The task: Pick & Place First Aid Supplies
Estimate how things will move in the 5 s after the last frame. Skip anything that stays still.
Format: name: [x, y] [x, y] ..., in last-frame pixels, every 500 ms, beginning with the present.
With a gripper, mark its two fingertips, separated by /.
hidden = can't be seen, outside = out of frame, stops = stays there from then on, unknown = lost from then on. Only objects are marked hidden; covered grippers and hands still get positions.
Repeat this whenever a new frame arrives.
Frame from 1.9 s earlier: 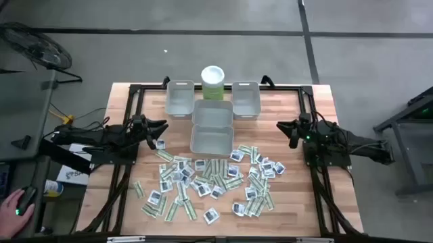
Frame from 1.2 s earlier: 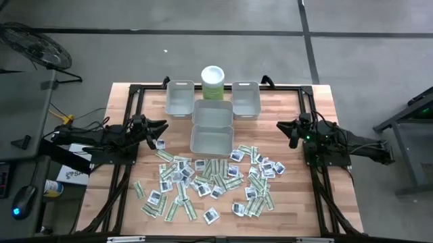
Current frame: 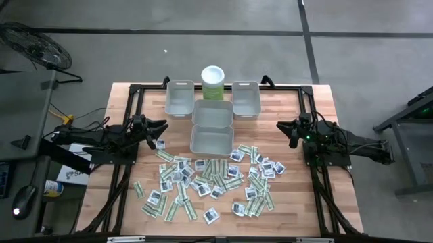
robot's right gripper: [276, 125]/[277, 123] [276, 125]/[277, 123] [277, 122]/[278, 120] [279, 116]/[280, 115] [278, 136]/[280, 135] [283, 156]/[285, 154] [281, 168]/[283, 164] [277, 175]/[281, 166] [280, 180]/[282, 172] stops

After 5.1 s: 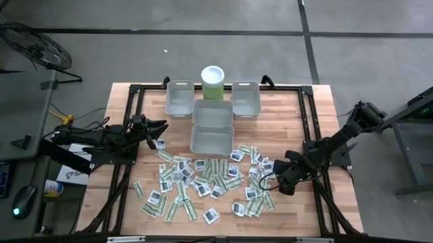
white and blue wipe packet: hidden hidden hidden hidden [238, 116] [231, 115] [224, 114] [221, 115] [221, 120] stops
robot's right gripper: [281, 176]/[281, 174] [281, 177]/[281, 177] [276, 174]/[276, 174] [259, 138]/[259, 138] [238, 117]/[238, 117] [220, 116]/[220, 116] [221, 118]/[222, 116] [236, 122]/[239, 115] [245, 143]/[248, 139] [244, 151]/[249, 149] [239, 155]/[244, 153]

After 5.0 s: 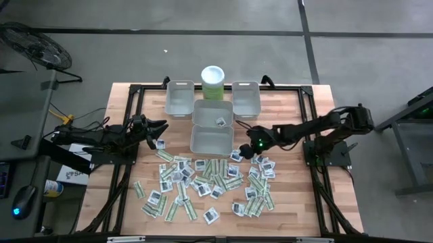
white and blue wipe packet: [237, 155] [236, 155] [235, 156] [235, 157] [235, 157] [234, 159] [233, 160] [233, 161] [234, 161] [228, 144] [223, 128]
robot's right gripper: [239, 155]/[244, 153] [237, 156]/[243, 153] [236, 156]/[241, 154] [236, 156]/[242, 153] [235, 158]/[240, 156] [237, 160]/[240, 158] [238, 160]/[239, 160] [238, 162]/[238, 162] [240, 161]/[240, 161] [235, 148]/[235, 148] [228, 123]/[228, 123]

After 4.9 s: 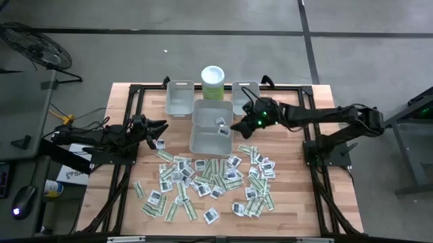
white and blue wipe packet: [224, 131] [220, 117] [219, 122] stops
robot's right gripper: [230, 127]/[230, 127] [224, 115]/[224, 115] [223, 115]/[224, 115] [227, 123]/[231, 121] [244, 146]/[248, 145] [243, 158]/[248, 156] [239, 161]/[244, 161] [235, 162]/[240, 162] [240, 162]/[240, 162] stops

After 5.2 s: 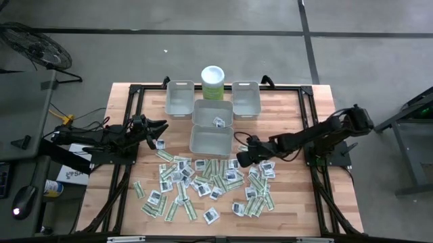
white and blue wipe packet: [233, 163] [233, 163] [233, 163] [234, 164] [235, 161] [240, 143] [244, 125] [248, 111] stops
robot's right gripper: [241, 161]/[241, 161] [237, 163]/[243, 161] [235, 163]/[240, 162] [238, 162]/[238, 162] [240, 161]/[240, 161] [249, 134]/[249, 134] [257, 108]/[257, 108] [251, 107]/[253, 107] [246, 119]/[251, 118] [247, 148]/[252, 147] [257, 155]/[262, 153]

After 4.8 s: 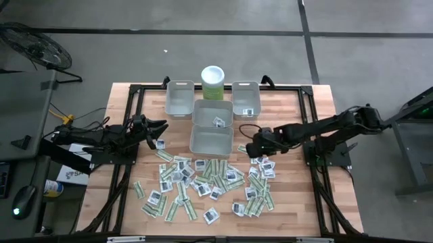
white and blue wipe packet: [260, 159] hidden hidden hidden [257, 153] hidden hidden hidden hidden [250, 108] [250, 108]
robot's right gripper: [255, 154]/[260, 153] [259, 158]/[262, 154] [261, 158]/[262, 154] [260, 160]/[261, 157] [261, 158]/[261, 158] [256, 137]/[256, 137] [253, 107]/[253, 107] [250, 104]/[250, 104] [249, 104]/[250, 103] [247, 104]/[251, 103] [264, 130]/[269, 127]

